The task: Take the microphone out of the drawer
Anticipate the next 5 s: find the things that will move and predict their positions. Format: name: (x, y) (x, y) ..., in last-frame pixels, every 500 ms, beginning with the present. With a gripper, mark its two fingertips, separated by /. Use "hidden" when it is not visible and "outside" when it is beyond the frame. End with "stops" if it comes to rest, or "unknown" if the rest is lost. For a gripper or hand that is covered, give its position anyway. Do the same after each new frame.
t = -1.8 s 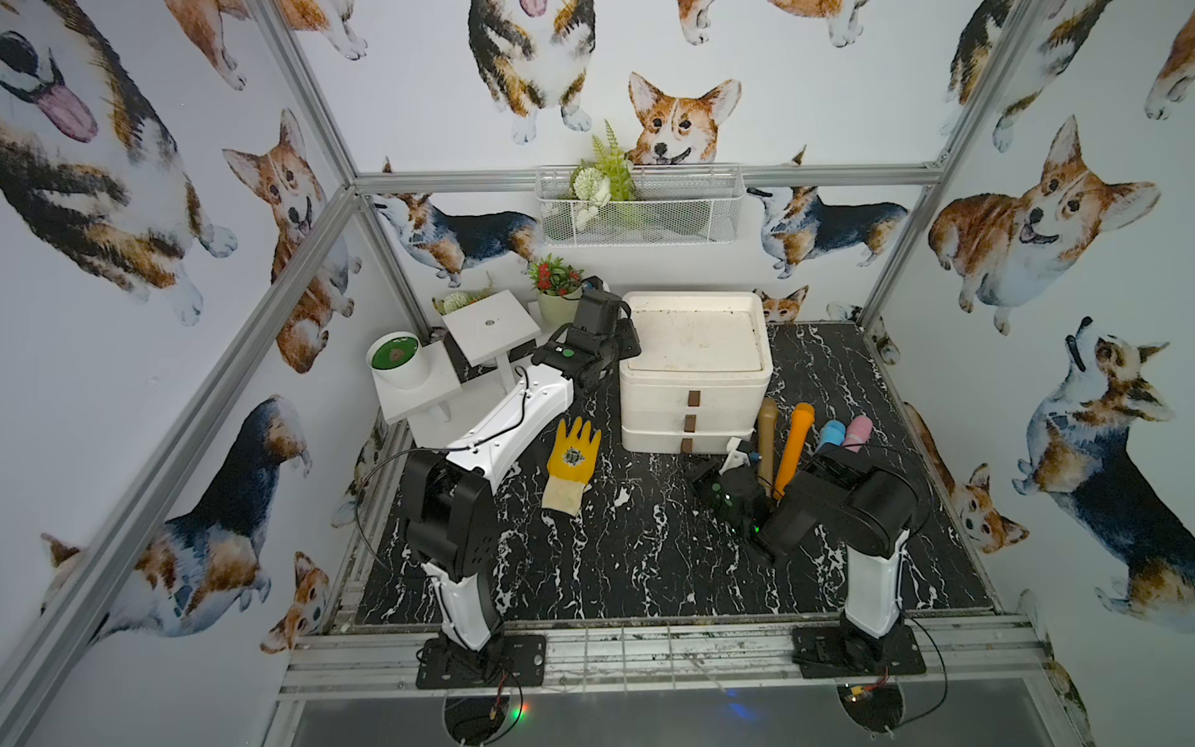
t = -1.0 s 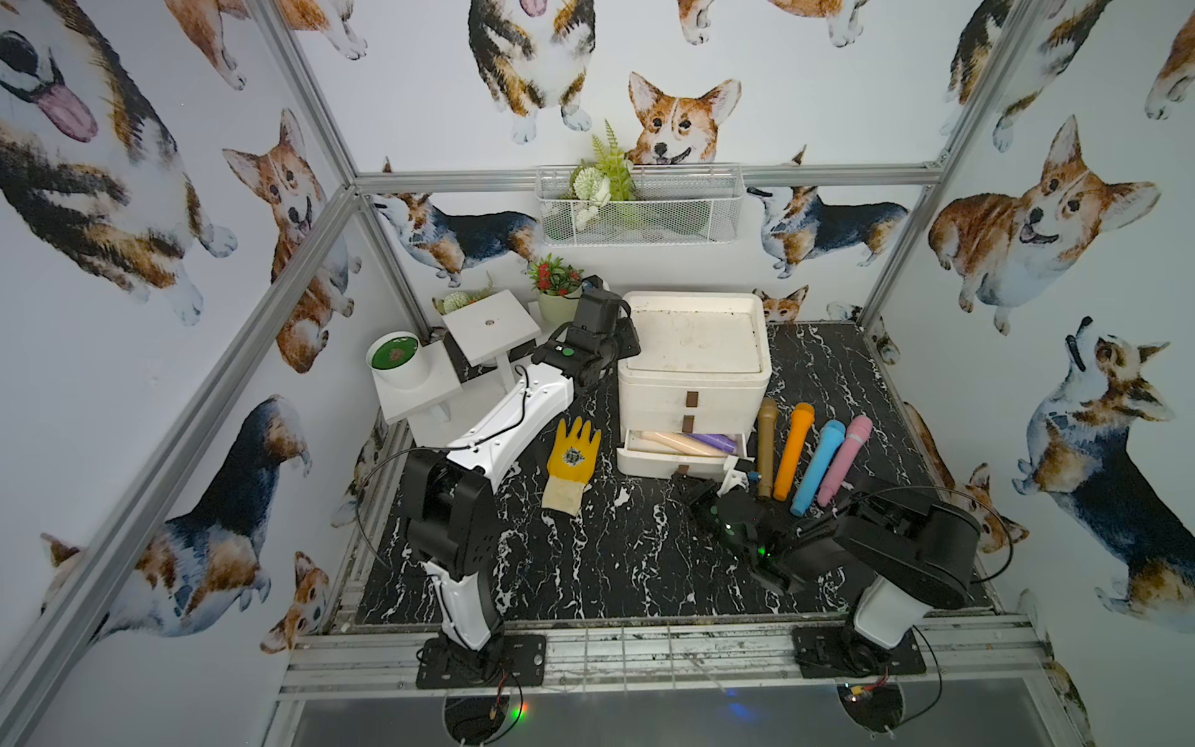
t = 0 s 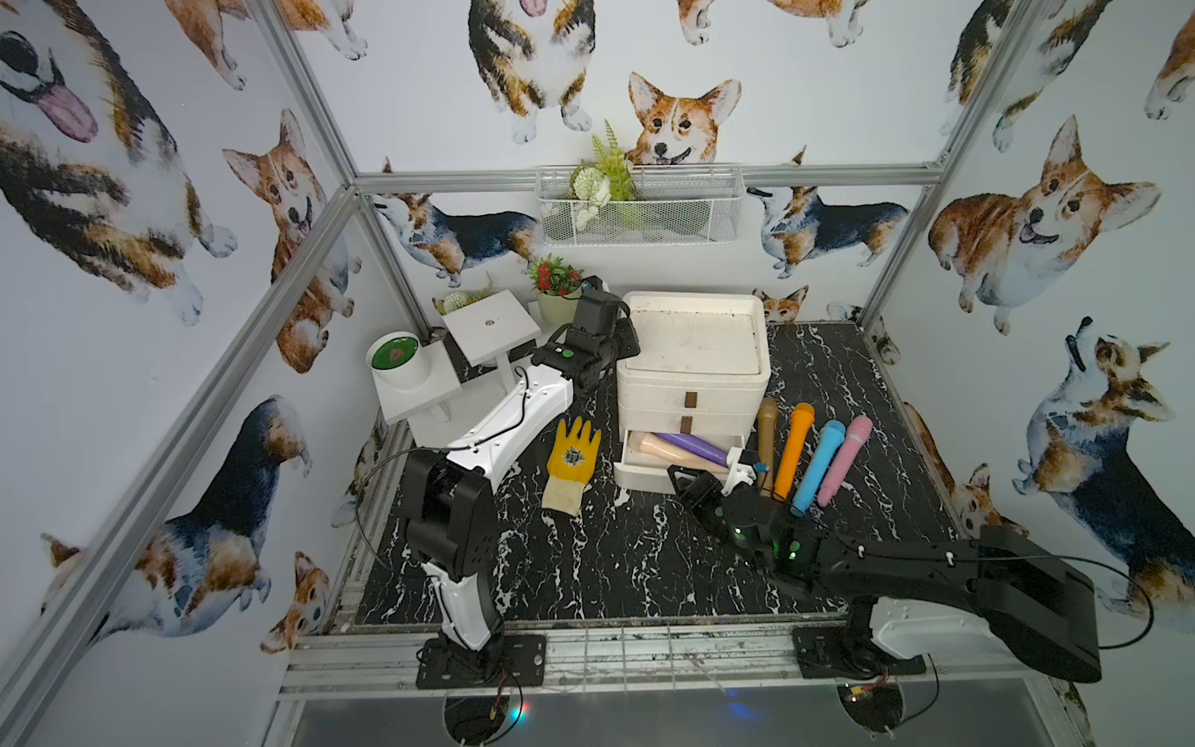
robot's right gripper: (670, 468)/(679, 480) (700, 430)/(723, 434) (674, 450)/(687, 442) (668, 472)/(677, 459) (682, 464)/(687, 451) (675, 476)/(685, 450) (663, 479)/(672, 458) (665, 478)/(674, 457) (667, 472)/(671, 463) (668, 470)/(673, 457) (668, 459)/(674, 445)

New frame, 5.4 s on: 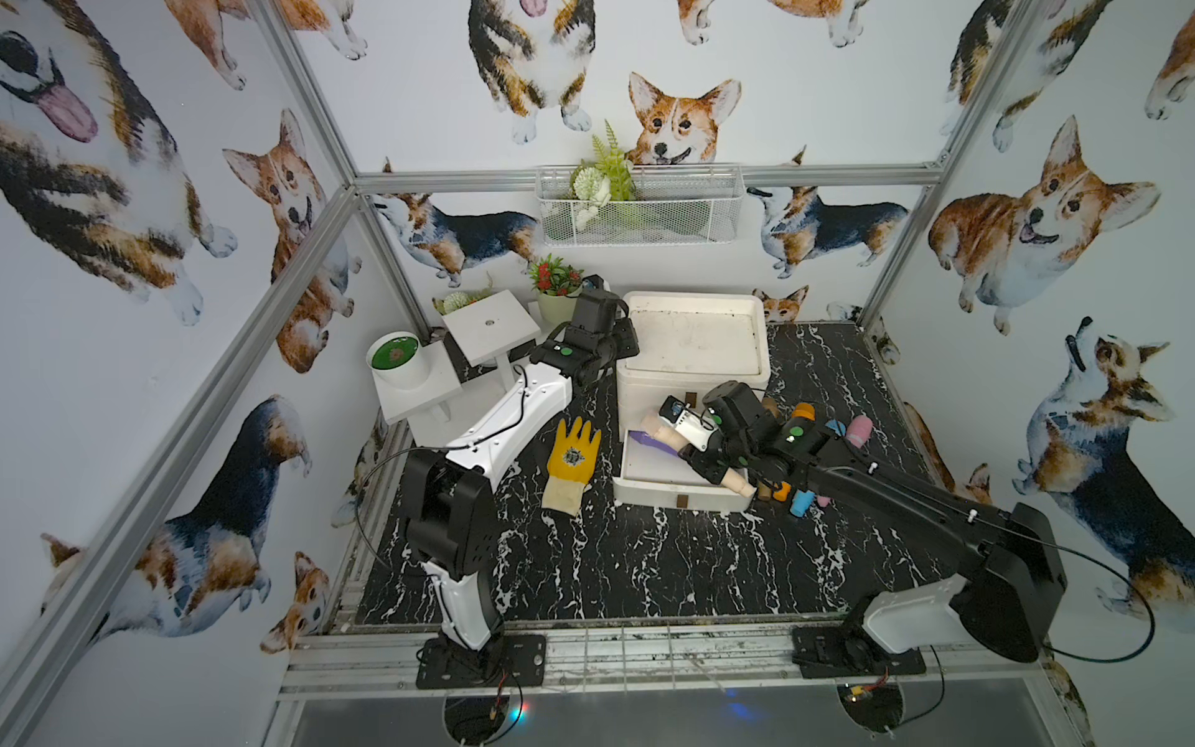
beige microphone: (696, 456) (766, 445) (833, 448) (875, 476) (870, 497) (861, 495) (854, 488) stops
robot's right gripper: (681, 454)/(689, 440) (740, 439)/(755, 429) (832, 428)/(851, 429) (877, 468)/(893, 477) (868, 481)/(883, 491) (857, 481)/(871, 491) (850, 473)/(862, 483) (845, 475)/(864, 490) (841, 469)/(866, 490) (846, 461)/(873, 482) (858, 427)/(887, 446)

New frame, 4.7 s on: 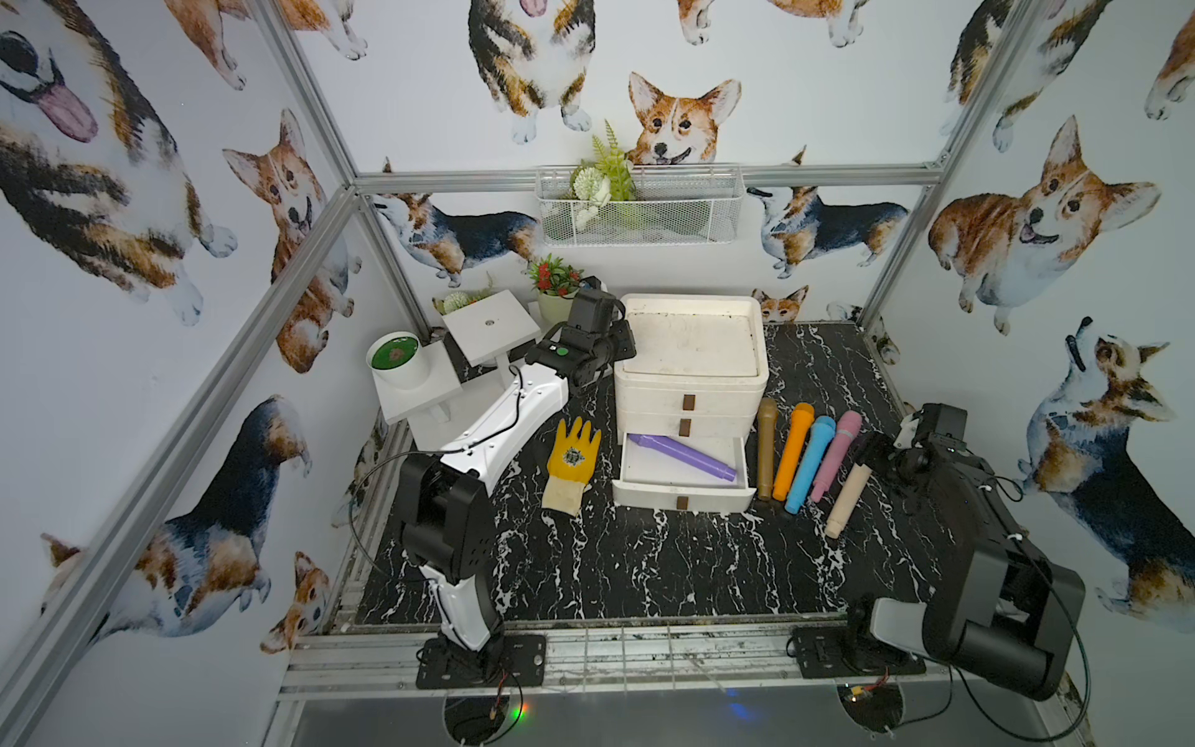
robot's right gripper: (852, 451)/(879, 473) (845, 418)/(875, 434) (785, 419)/(813, 420) (713, 455)/(735, 442) (689, 468)/(704, 449) (690, 476)/(702, 452) (684, 477)/(695, 453) (679, 478)/(688, 459) (683, 477)/(689, 463) (689, 475)/(695, 460) (692, 463)/(698, 447)

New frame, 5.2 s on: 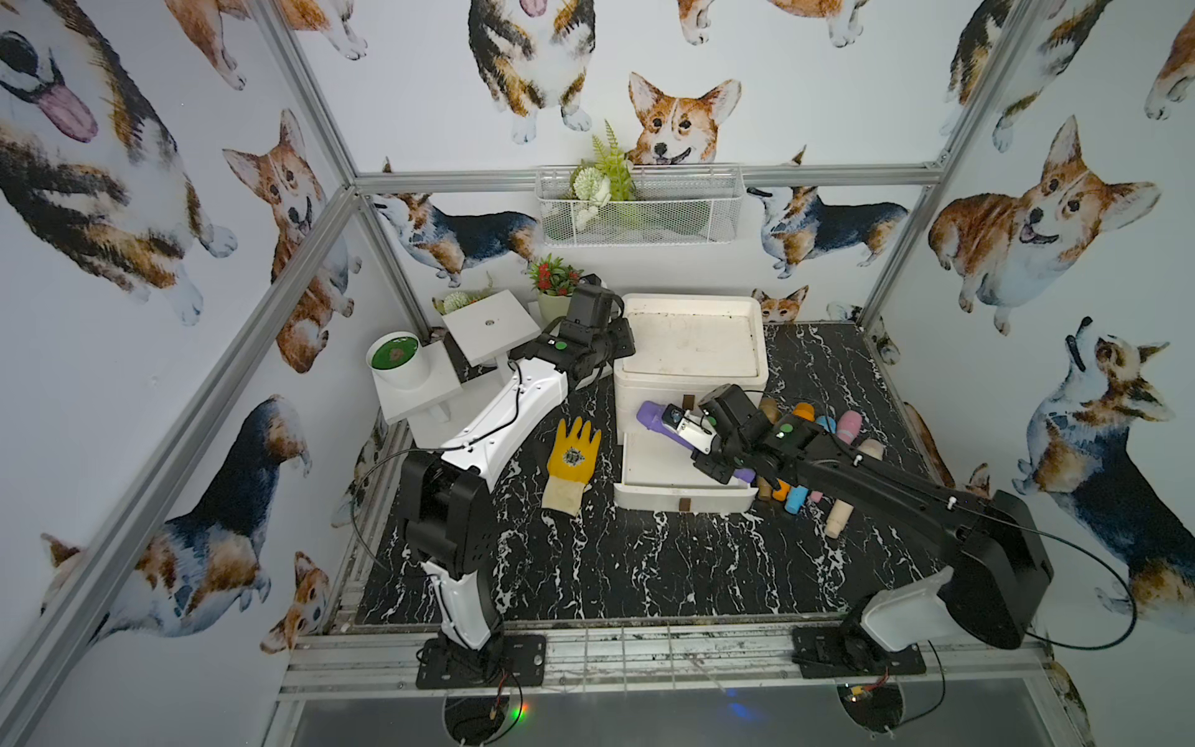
purple microphone: (695, 443) (730, 402) (823, 406) (879, 427) (885, 478) (882, 489) stops
robot's right gripper: (695, 455)/(704, 440) (732, 422)/(746, 410) (820, 403)/(840, 401) (865, 434)/(885, 440) (871, 476)/(887, 487) (871, 490)/(885, 502) (862, 490)/(875, 502) (859, 482)/(873, 496) (862, 476)/(880, 494) (873, 439)/(894, 459) (856, 419)/(857, 420)

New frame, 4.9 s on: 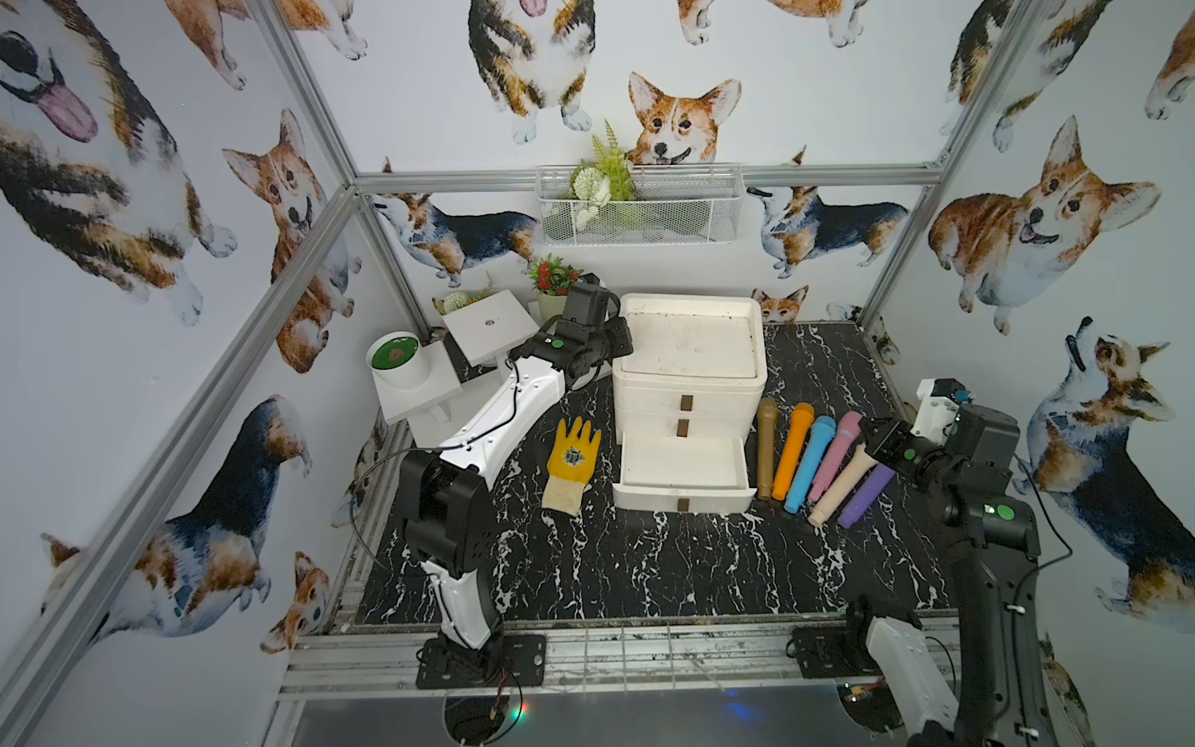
white bottom drawer with brown tab: (685, 472) (685, 472) (685, 472) (685, 472) (685, 471) (685, 463) (683, 447) (683, 436) stops
robot's left gripper: (617, 338)/(626, 335) (617, 337)/(626, 335) (616, 336)/(625, 333) (616, 336)/(625, 333) (616, 336)/(625, 333) (616, 337)/(625, 334) (617, 337)/(626, 335) (616, 336)/(625, 334) (617, 335)/(626, 332) (615, 339)/(630, 334) (594, 350)/(638, 336)
robot's right gripper: (861, 420)/(867, 423) (803, 431)/(804, 431) (708, 479)/(709, 478) (689, 514)/(690, 513) (678, 511)/(679, 510) (680, 491)/(681, 490) (677, 470)/(678, 469) (678, 452)/(679, 451) (678, 445)/(679, 444) (747, 439)/(763, 434) (758, 461)/(759, 461)

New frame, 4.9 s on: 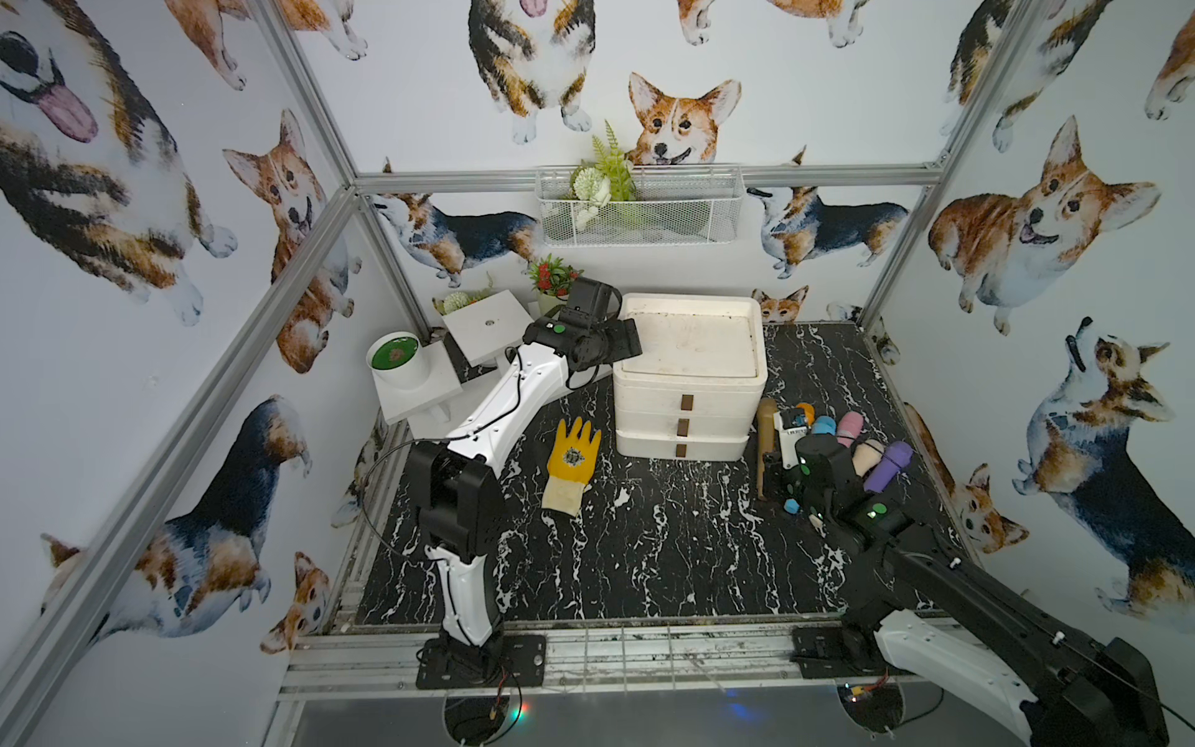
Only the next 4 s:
white bottom drawer with brown tab: (683, 433) (683, 433) (687, 426) (691, 419) (688, 409) stops
white drawer cabinet: (689, 374) (689, 374) (690, 365) (691, 357) (688, 350) stops
robot's left gripper: (599, 348)/(638, 336) (551, 360)/(597, 345) (495, 416)/(540, 394) (480, 419)/(524, 395) (467, 437)/(511, 411) (458, 441)/(504, 418) (465, 445)/(512, 436) (476, 434)/(521, 428) (477, 430)/(523, 425)
robot's right gripper: (763, 457)/(765, 457) (722, 455)/(724, 455) (707, 446)/(709, 446) (707, 431)/(708, 431) (697, 413)/(698, 413) (710, 387)/(717, 388) (812, 409)/(839, 414) (804, 434)/(832, 436) (796, 430)/(842, 434)

